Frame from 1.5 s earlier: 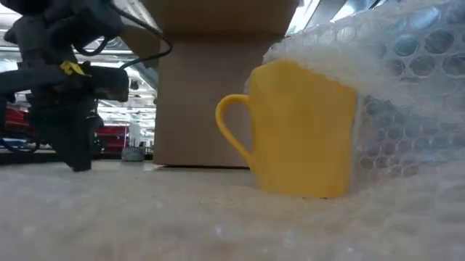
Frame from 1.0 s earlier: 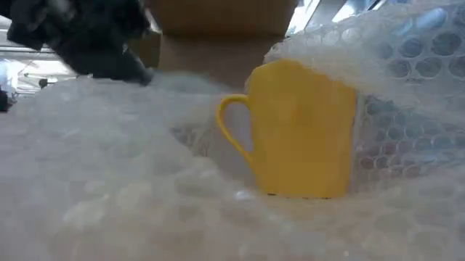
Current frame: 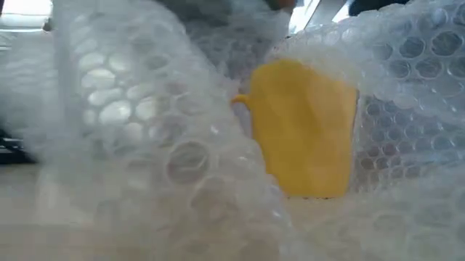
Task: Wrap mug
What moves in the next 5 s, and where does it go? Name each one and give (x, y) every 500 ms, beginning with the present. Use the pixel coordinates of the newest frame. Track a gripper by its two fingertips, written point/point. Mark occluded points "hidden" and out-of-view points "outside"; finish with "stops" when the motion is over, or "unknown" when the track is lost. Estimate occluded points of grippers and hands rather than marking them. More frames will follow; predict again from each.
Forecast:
yellow mug: (298, 128) (298, 128) (298, 128) (298, 128) (298, 128) (298, 128) (298, 128) (298, 128) (298, 128) (283, 124) (275, 123)
bubble wrap sheet: (243, 132) (273, 133) (302, 134) (325, 134) (319, 133) (312, 133) (312, 133) (305, 132) (302, 132) (247, 127) (232, 117)
left gripper: (269, 25)/(275, 20) (295, 28)/(300, 23) (321, 31)/(326, 25) (339, 33)/(343, 28) (323, 37)/(329, 30) (307, 39)/(318, 27) (298, 36)/(312, 22) (280, 33)/(258, 25) (193, 11)/(171, 7) (193, 47)/(174, 40) (200, 29)/(185, 25)
right gripper: (341, 47)/(349, 47) (336, 48)/(344, 48) (331, 50)/(339, 50) (326, 51)/(335, 51) (323, 50)/(331, 50) (320, 47)/(328, 47) (320, 44)/(328, 44) outside (316, 33)/(327, 33) (291, 40)/(302, 40) (272, 44)/(283, 44)

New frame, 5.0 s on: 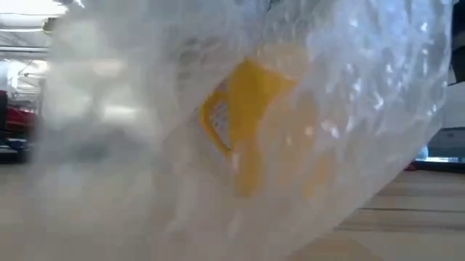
yellow mug: (275, 123) (274, 124) (273, 124) (273, 123) (247, 122) (252, 123) (255, 122) (254, 122) (235, 123) (213, 123) (219, 122)
bubble wrap sheet: (232, 117) (263, 102) (294, 87) (272, 86) (196, 86) (236, 91) (243, 93) (238, 93) (216, 98) (205, 106) (218, 106)
left gripper: (200, 29)/(185, 25) (222, 31)/(211, 27) (243, 33)/(236, 29) (200, 54)/(193, 51) (193, 40)/(185, 36) (225, 47)/(217, 44) (222, 59)/(215, 56) (207, 47)/(197, 44) (161, 46)/(147, 43) (156, 73)/(145, 76) (182, 54)/(171, 58)
right gripper: (272, 44)/(283, 44) (271, 42)/(282, 42) (269, 40)/(280, 40) (262, 44)/(272, 44) (262, 62)/(272, 62) (254, 54)/(264, 54) (251, 51)/(262, 51) (248, 51)/(259, 51) (236, 59)/(247, 59) (218, 67)/(229, 67) (222, 65)/(232, 65)

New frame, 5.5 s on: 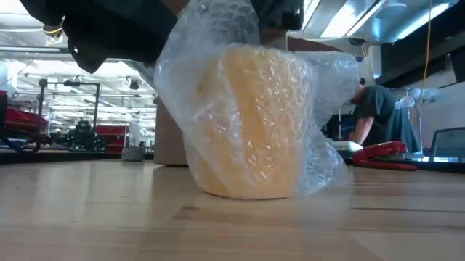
yellow mug: (251, 123) (260, 125) (268, 124) (260, 120) (264, 125) (283, 125) (274, 124) (260, 121) (255, 121) (258, 125) (258, 125)
bubble wrap sheet: (251, 107) (262, 108) (280, 109) (272, 106) (281, 113) (297, 113) (279, 111) (265, 112) (257, 110) (251, 107) (244, 106)
left gripper: (193, 65)/(184, 67) (199, 62)/(191, 63) (198, 29)/(193, 25) (179, 35)/(174, 31) (227, 62)/(218, 62) (248, 73)/(240, 73) (229, 52)/(221, 53) (226, 50)/(217, 52) (225, 56)/(217, 57) (218, 58)/(211, 58) (220, 60)/(213, 60)
right gripper: (243, 33)/(254, 30) outside (269, 47)/(280, 47) (258, 54)/(269, 54) (265, 67)/(276, 67) (280, 65)/(291, 65) (269, 63)/(280, 63) (261, 62)/(272, 62) outside outside outside

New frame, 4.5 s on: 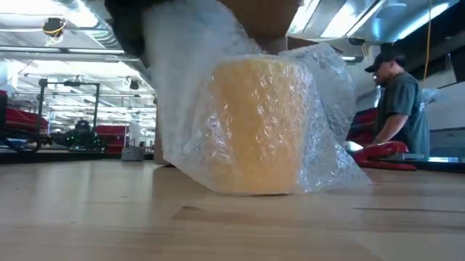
yellow mug: (258, 125) (258, 125) (257, 125) (255, 124) (251, 120) (251, 123) (250, 122) (249, 121) (243, 122) (238, 125) (238, 125)
bubble wrap sheet: (251, 107) (244, 106) (238, 105) (237, 104) (237, 102) (234, 103) (234, 103) (234, 103) (241, 110) (244, 114) (243, 113)
left gripper: (218, 58)/(211, 58) (220, 60)/(213, 60) (222, 62)/(214, 62) (222, 62)/(214, 62) (219, 58)/(212, 58) (218, 60)/(211, 60) (219, 59)/(211, 59) (219, 58)/(212, 58) (219, 60)/(211, 60) (215, 60)/(206, 60) (192, 57)/(179, 59)
right gripper: outside outside (378, 141)/(384, 83) (347, 116)/(352, 76) (345, 94)/(340, 65) (350, 122)/(355, 105) (331, 96)/(336, 85) (313, 70)/(318, 66) (284, 51)/(291, 49) (259, 37)/(269, 37) (242, 36)/(254, 36)

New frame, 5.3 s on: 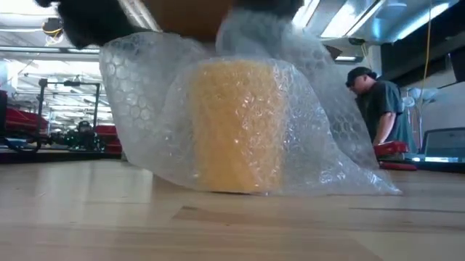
yellow mug: (238, 125) (231, 125) (234, 118) (245, 121) (255, 123) (266, 125) (251, 121) (239, 119) (236, 123) stops
bubble wrap sheet: (243, 114) (236, 120) (253, 116) (268, 118) (283, 121) (298, 123) (286, 123) (277, 124) (280, 126) stops
left gripper: (163, 58)/(149, 62) (134, 102)/(138, 87) (203, 65)/(196, 65) (207, 72)/(200, 73) (211, 80)/(203, 81) (214, 87)/(207, 88) (218, 73)/(211, 75) (222, 62)/(214, 64) (220, 67)/(213, 69) (212, 76)/(205, 78) (220, 71)/(211, 74)
right gripper: (229, 40)/(243, 40) (225, 58)/(243, 62) (222, 58)/(240, 62) (226, 58)/(243, 59) (231, 58)/(247, 57) (236, 58)/(251, 54) (228, 58)/(245, 56) (222, 57)/(240, 56) (225, 51)/(243, 47) outside outside

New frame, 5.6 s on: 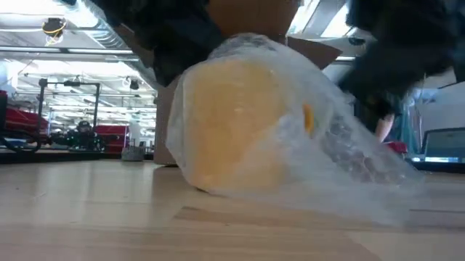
yellow mug: (240, 124) (240, 124) (240, 124) (248, 123) (237, 63) hidden hidden hidden hidden hidden hidden
bubble wrap sheet: (282, 130) (282, 130) (282, 130) (289, 128) (286, 66) hidden hidden hidden hidden hidden hidden
left gripper: (229, 64)/(218, 69) outside outside outside (125, 28)/(118, 11) (124, 23)/(114, 14) (127, 34)/(116, 15) (145, 66)/(137, 53) (149, 85)/(145, 76) (139, 86)/(136, 78) (138, 87)/(134, 79)
right gripper: (339, 87)/(356, 112) (308, 75)/(324, 90) (277, 63)/(292, 67) (248, 65)/(264, 65) outside outside outside outside outside outside outside

